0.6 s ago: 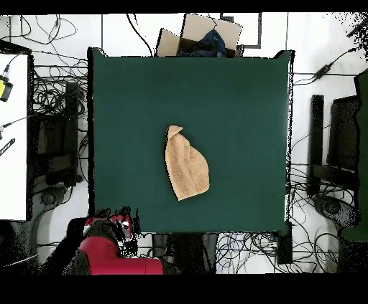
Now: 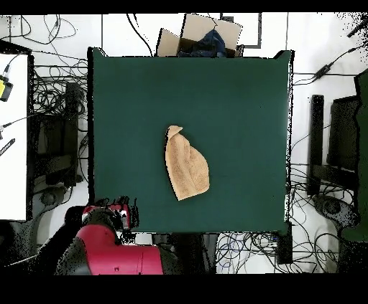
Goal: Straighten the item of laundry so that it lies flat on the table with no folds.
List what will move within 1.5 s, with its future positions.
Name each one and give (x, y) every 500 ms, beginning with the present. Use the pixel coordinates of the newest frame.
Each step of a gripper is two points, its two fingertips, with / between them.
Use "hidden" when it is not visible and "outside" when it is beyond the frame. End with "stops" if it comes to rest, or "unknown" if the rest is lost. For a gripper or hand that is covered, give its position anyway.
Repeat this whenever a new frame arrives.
gripper: (107, 197)/(122, 195) (114, 174)/(129, 173) (109, 175)/(124, 174) (104, 184)/(121, 182)

